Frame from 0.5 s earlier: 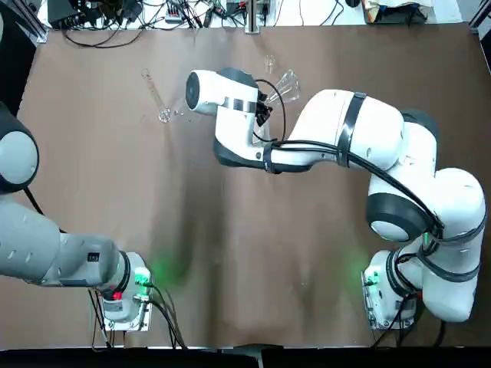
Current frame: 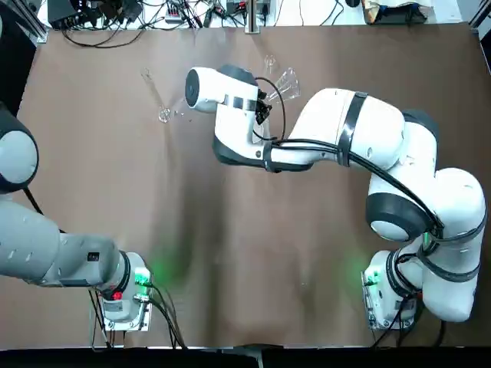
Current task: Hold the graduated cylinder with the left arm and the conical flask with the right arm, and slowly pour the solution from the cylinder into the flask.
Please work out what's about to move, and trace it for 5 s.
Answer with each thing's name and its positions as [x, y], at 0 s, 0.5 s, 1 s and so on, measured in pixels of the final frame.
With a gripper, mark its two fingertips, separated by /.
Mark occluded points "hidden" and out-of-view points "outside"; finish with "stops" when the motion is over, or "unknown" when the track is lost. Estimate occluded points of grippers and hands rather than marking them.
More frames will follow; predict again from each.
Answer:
clear glass conical flask: [284, 88] [295, 77] [306, 67] [320, 55] [346, 39] [366, 32] [381, 38] [388, 52] [384, 78] [380, 100] [379, 112]
right gripper: [265, 94]/[271, 107] [279, 78]/[281, 91] [292, 61]/[291, 74] [308, 44]/[304, 56] [336, 25]/[331, 34] [358, 14]/[355, 23] [376, 14]/[378, 26] [388, 30]/[391, 40] [387, 59]/[391, 70] [385, 81]/[388, 92] [383, 94]/[387, 104]

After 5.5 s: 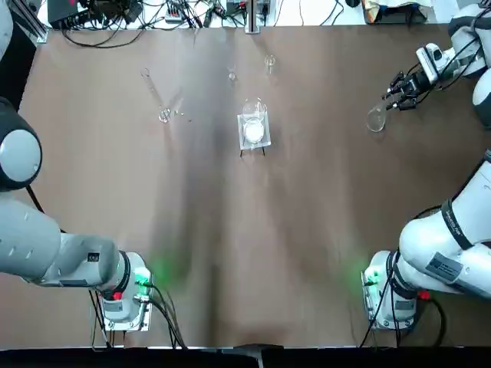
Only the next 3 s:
right gripper: [382, 97]/[387, 108] [384, 100]/[388, 110] [388, 95]/[394, 111] [402, 81]/[412, 102] [412, 62]/[419, 77] [401, 40]/[403, 51] [388, 25]/[389, 35]

